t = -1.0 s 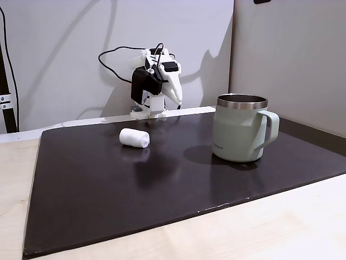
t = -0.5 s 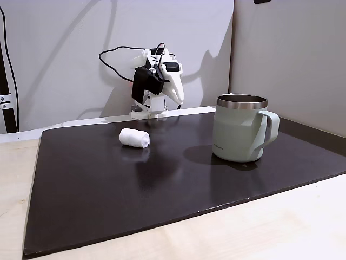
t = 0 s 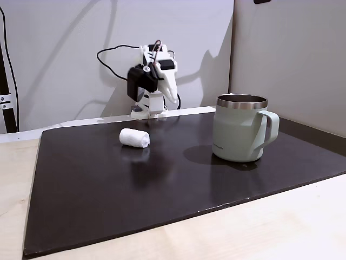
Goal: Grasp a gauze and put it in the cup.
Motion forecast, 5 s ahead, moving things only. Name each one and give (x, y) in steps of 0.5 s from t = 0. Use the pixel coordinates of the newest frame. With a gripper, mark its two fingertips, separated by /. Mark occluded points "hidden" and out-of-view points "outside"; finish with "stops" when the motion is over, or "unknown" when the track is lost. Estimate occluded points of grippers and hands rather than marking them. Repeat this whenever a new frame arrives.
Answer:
white gauze roll: (135, 138) (135, 138) (135, 138) (135, 138) (134, 138) (134, 137) (135, 130) (143, 102) (162, 72) (201, 62) (226, 72)
white robot gripper: (176, 102)/(175, 103) (154, 89)/(155, 88) (133, 104)/(142, 104) (124, 122)/(136, 119) (126, 133)/(137, 129) (131, 139)/(138, 135) (134, 134)/(139, 130) (143, 105)/(147, 102) (163, 74)/(163, 74) (204, 62)/(198, 64) (230, 71)/(223, 74)

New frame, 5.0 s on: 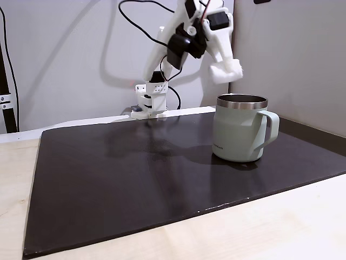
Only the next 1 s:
white gauze roll: (226, 72) (242, 80) (244, 89)
white robot gripper: (230, 71)/(223, 74) (247, 79)/(238, 81) (254, 75)/(241, 83)

